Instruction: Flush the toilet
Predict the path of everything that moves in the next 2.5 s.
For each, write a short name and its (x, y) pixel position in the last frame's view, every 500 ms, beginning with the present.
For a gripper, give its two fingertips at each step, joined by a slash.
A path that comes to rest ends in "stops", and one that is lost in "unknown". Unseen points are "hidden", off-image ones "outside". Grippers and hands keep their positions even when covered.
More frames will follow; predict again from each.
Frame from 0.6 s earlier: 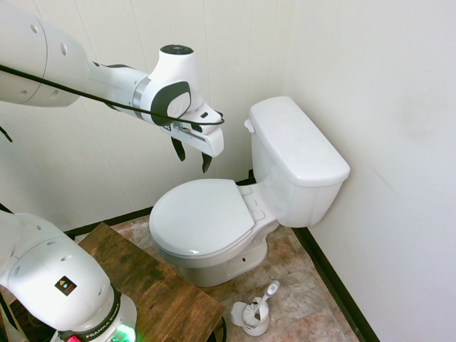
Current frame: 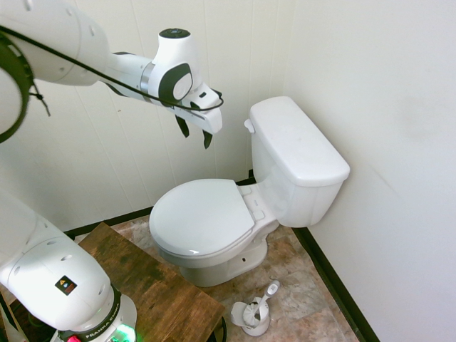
robot gripper: (187, 138)/(207, 148) (211, 115)/(226, 125) (230, 112)/(242, 121) (240, 114)/(246, 119) (245, 119)/(248, 121) (247, 122)/(249, 123)

